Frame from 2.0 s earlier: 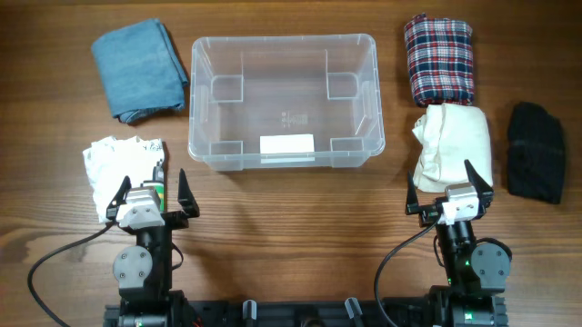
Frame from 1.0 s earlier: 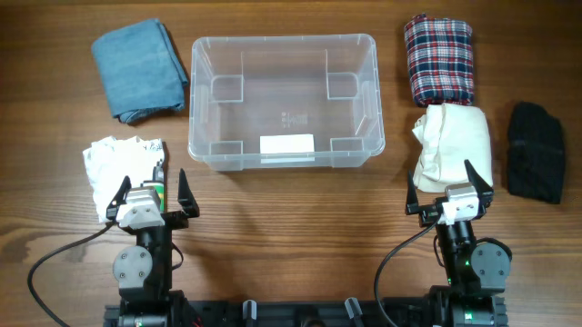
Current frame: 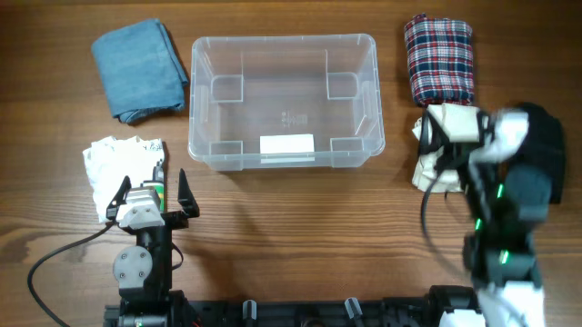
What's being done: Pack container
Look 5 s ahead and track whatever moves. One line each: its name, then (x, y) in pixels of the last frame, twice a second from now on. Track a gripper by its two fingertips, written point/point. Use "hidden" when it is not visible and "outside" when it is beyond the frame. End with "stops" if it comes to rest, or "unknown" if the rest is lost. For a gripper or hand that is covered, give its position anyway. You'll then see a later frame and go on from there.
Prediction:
folded cream cloth: (453, 148) (453, 148) (453, 148) (453, 148) (453, 148) (453, 148) (444, 147) (380, 103) (316, 59) (253, 79) (259, 94)
robot's right gripper: (427, 106)/(477, 105) (421, 32)/(470, 23) (461, 57)/(493, 67) (459, 77)/(479, 98) (471, 106)/(507, 126) (455, 125)/(489, 140) (453, 130)/(458, 133) (467, 90)/(472, 93) (356, 16)/(363, 16) (251, 63)/(260, 64) (265, 77)/(274, 78)

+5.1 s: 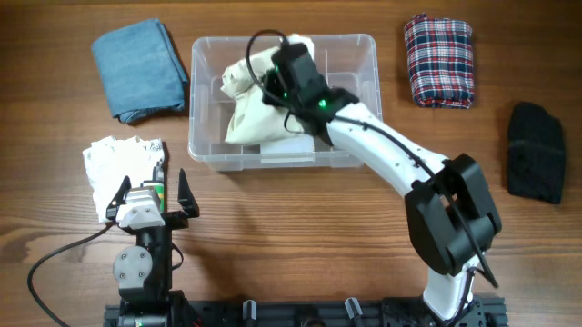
folded cream cloth: (264, 95) (248, 77) (245, 94) (247, 101) stops
robot's right gripper: (268, 77)/(277, 78) (254, 57)/(264, 60) (244, 64)/(269, 73) (243, 76)/(283, 78) (267, 76)/(268, 76) (264, 92)/(265, 92) (247, 94)/(272, 83) (348, 12)/(400, 8) (455, 47)/(491, 62) (447, 74)/(477, 87) (447, 82)/(461, 88)

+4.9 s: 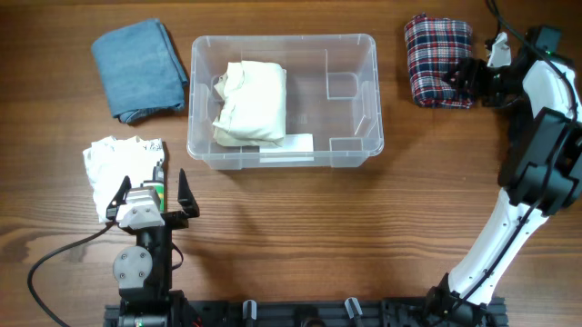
folded plaid cloth: (440, 62) (432, 46) (423, 31) (404, 26) (343, 62) (317, 83) (316, 91) (318, 98) (319, 105) stops
robot's right gripper: (445, 79)/(467, 89) (451, 78)/(455, 80) (458, 32)/(463, 33) (415, 19)/(420, 21) (339, 68)/(345, 70) (322, 92)/(328, 94) (317, 95)/(322, 96) (307, 93)/(328, 97) (309, 92)/(333, 94) (324, 93)/(333, 93) (375, 77)/(399, 81)

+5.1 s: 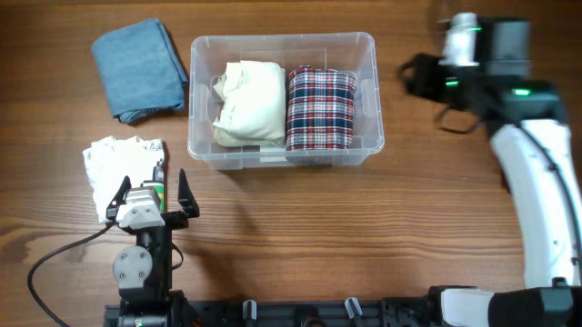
folded black cloth: (536, 153) (536, 153) (536, 153) (525, 148) (506, 136) (487, 125) (428, 98) (367, 70) (336, 61) (332, 70) (330, 76)
robot's right gripper: (404, 71)/(430, 78) (570, 107)/outside (576, 149)/outside (549, 154)/(565, 182) (527, 134)/(537, 146) (506, 130)/(507, 131) (513, 70)/(514, 71) (406, 47)/(407, 49) (358, 69)/(359, 70) (348, 78)/(351, 81) (345, 83)/(357, 92)

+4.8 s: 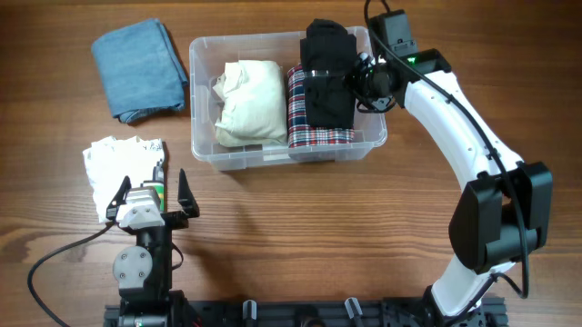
robot's left gripper: (130, 176)/(181, 170) (130, 176)/(181, 170) (131, 176)/(181, 170) (131, 176)/(181, 170) (131, 176)/(181, 170) (130, 176)/(181, 170) (130, 176)/(181, 170) (136, 175)/(187, 172) (172, 166)/(219, 180) (145, 180)/(176, 153) (133, 211)/(152, 171)
robot's right gripper: (345, 82)/(356, 91) (353, 51)/(363, 56) (338, 49)/(339, 49) (332, 70)/(332, 70) (317, 63)/(350, 68) (360, 39)/(403, 50) (445, 57)/(485, 82) (445, 62)/(485, 87) (449, 58)/(489, 83) (460, 63)/(498, 91) (459, 64)/(497, 91)

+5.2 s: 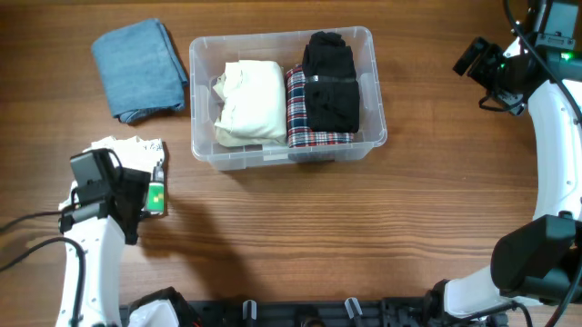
white shirt with green print: (125, 178) (125, 178) (125, 178) (124, 169) (112, 138) (141, 96) (221, 67) (255, 71) (257, 78) (254, 82) (254, 82)
robot's left gripper: (129, 226)/(139, 182) (124, 221)/(129, 178) (128, 219)/(132, 178) (126, 189)/(127, 186) (118, 162)/(120, 159) (124, 123)/(124, 120) (223, 84)/(226, 82) (234, 80)/(238, 80) (220, 79)/(256, 84) (233, 69)/(239, 69) (237, 43)/(237, 43)

